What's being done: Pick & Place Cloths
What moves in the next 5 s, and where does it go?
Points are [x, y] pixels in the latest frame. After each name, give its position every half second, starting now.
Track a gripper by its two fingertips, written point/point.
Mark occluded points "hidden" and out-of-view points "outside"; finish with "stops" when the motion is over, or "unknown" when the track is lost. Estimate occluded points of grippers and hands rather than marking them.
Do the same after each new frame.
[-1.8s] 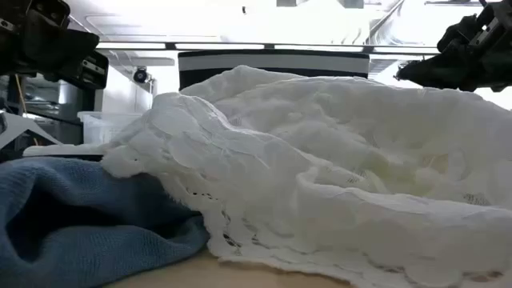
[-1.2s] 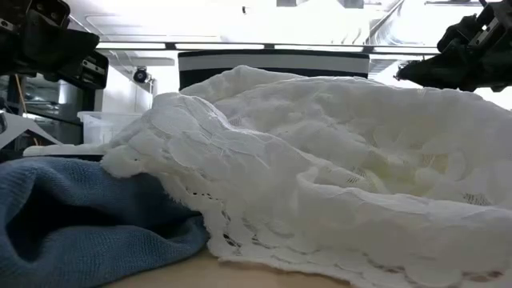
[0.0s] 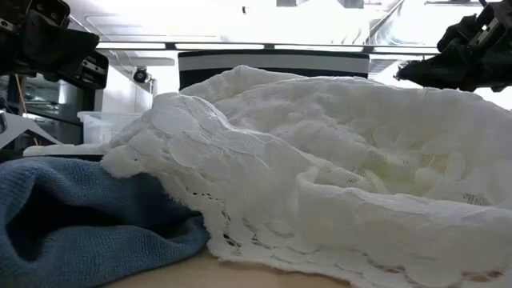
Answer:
robot's right gripper: [400, 74]/[400, 74] [400, 74]/[400, 74] [405, 58]/[405, 58] [384, 49]/[384, 49] [363, 32]/[363, 32] [352, 23]/[352, 23] [344, 0]/[344, 1] [347, 47]/[336, 65] [337, 80]/[311, 105] [313, 137]/[295, 133] [314, 152]/[307, 147]

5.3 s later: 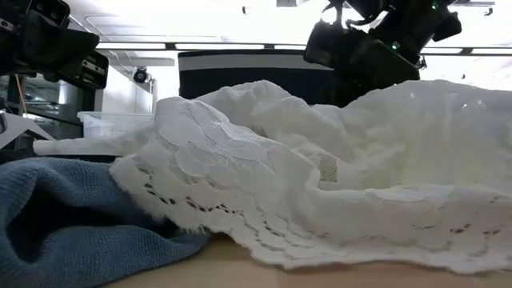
white lace cloth: [326, 171] [275, 133] [224, 94] [220, 78] [284, 18] [286, 18] [288, 24] [291, 41] [275, 63] hidden hidden
robot's right gripper: [309, 152]/[308, 152] [259, 78]/[259, 79] outside outside outside outside outside outside [262, 13]/[262, 13] [261, 62]/[262, 62] [275, 93]/[275, 93]

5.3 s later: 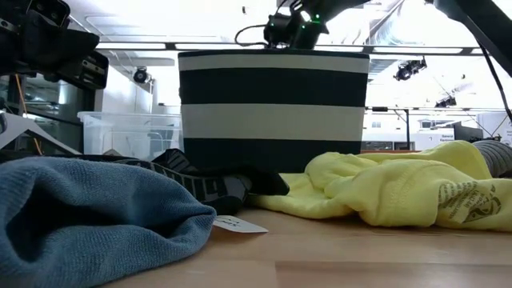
robot's right gripper: [277, 109]/[277, 109] [275, 125]/[275, 125] [274, 128]/[276, 129] [268, 121]/[279, 128] [274, 76]/[285, 86] [294, 35]/[304, 49] [321, 14]/[328, 31] outside/[327, 14] [342, 45]/[321, 60] [357, 115]/[326, 121] [353, 138]/[321, 138]

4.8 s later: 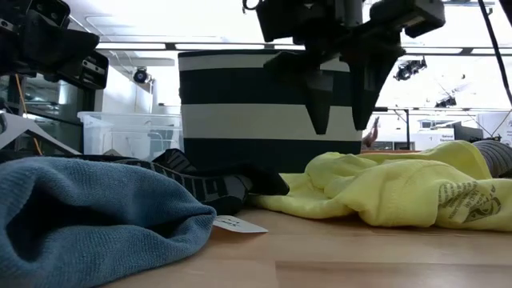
yellow cloth: [396, 189] [396, 189] [396, 188] [396, 186] [364, 179] [342, 130] [310, 72] [283, 21] [275, 7] [276, 17] [275, 30]
black and gray sock: [180, 181] [180, 181] [180, 181] [180, 181] [170, 178] [167, 171] [168, 175] [170, 179] stops
robot's right gripper: [359, 133]/[325, 136] [361, 165]/[325, 162] [377, 206]/[338, 196] [361, 206]/[352, 203] [314, 135]/[312, 135] [321, 68]/[319, 69] [316, 16]/[315, 17] outside outside outside outside

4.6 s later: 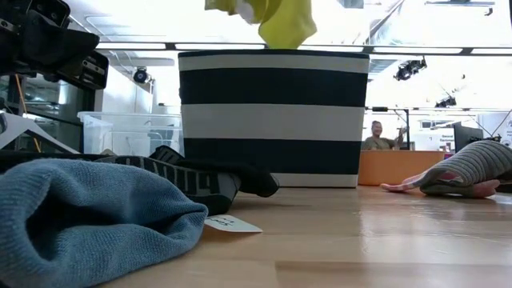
yellow cloth: [274, 18] [275, 34] [277, 62] hidden hidden hidden hidden hidden hidden hidden hidden
robot's right gripper: outside outside [280, 19]/[281, 19] [285, 66]/[285, 66] [278, 89]/[279, 90] [266, 115]/[266, 115] [266, 115]/[269, 115] [271, 85]/[284, 84] [305, 45]/[318, 51] [376, 37]/[387, 48] [453, 77]/[443, 83]

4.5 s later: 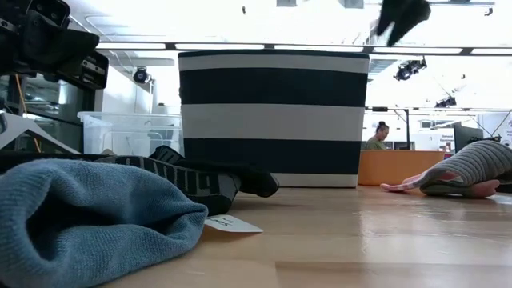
gray and pink sock: [464, 170] [464, 170] [464, 170] [464, 170] [464, 169] [464, 168] [461, 137] [435, 104] [403, 84] [396, 74] [400, 78]
robot's right gripper: [376, 37]/[387, 48] [453, 77]/[443, 83] [492, 122]/[452, 126] [498, 154]/[449, 145] [494, 181]/[459, 170] [478, 159]/[477, 159] [472, 102]/[472, 102] [434, 76]/[434, 76] [402, 53]/[402, 53] [401, 41]/[401, 41] [403, 41]/[403, 40]

